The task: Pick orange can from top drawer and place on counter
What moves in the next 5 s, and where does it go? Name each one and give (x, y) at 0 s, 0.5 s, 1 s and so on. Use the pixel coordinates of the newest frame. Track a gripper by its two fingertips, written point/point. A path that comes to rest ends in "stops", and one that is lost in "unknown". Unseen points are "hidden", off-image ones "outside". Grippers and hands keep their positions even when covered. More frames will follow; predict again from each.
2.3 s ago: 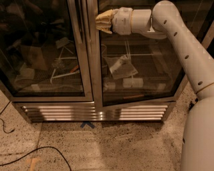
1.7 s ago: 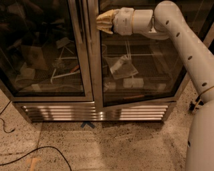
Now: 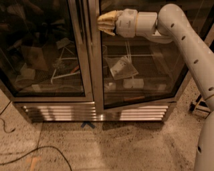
steel-framed glass fridge door: (147, 51) (148, 51) (148, 51) (148, 51) (147, 51) (148, 51) (148, 51) (148, 51) (147, 51) (146, 49) (144, 47)
yellow-fingered robot gripper: (96, 21)/(97, 26) (95, 21)/(96, 26) (96, 22)/(97, 27) (96, 23)/(97, 27) (96, 23)/(97, 28) (97, 24)/(98, 28) (99, 21)/(99, 26) (98, 19)/(99, 22) (97, 17)/(98, 21) (100, 30)/(101, 33) (106, 49)/(107, 53)

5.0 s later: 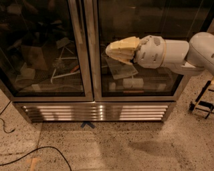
yellow-fingered robot gripper: (106, 49)/(107, 53) (109, 46)/(110, 50) (107, 38)/(108, 41) (102, 28)/(103, 31) (99, 18)/(100, 21) (95, 13)/(96, 16) (93, 11)/(94, 15) stops

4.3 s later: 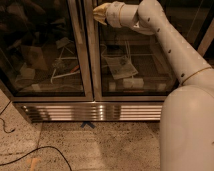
yellow-fingered robot gripper: (92, 12)/(93, 16) (92, 12)/(93, 16) (93, 13)/(94, 16) (93, 13)/(94, 17) (93, 13)/(94, 16) (93, 13)/(93, 16) (93, 13)/(93, 16) (93, 9)/(93, 12) (89, 14)/(90, 17) (86, 27)/(87, 30) (88, 28)/(89, 30)

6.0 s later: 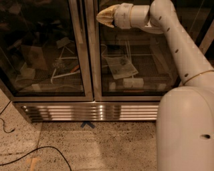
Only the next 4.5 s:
steel-framed glass fridge door: (144, 47) (144, 47) (144, 47) (144, 47) (144, 47) (143, 45) (142, 44) (141, 43) stops
yellow-fingered robot gripper: (96, 17)/(97, 20) (94, 15)/(95, 18) (91, 13)/(92, 17) (91, 14)/(92, 17) (91, 13)/(92, 17) (92, 13)/(93, 17) (93, 12)/(94, 16) stops

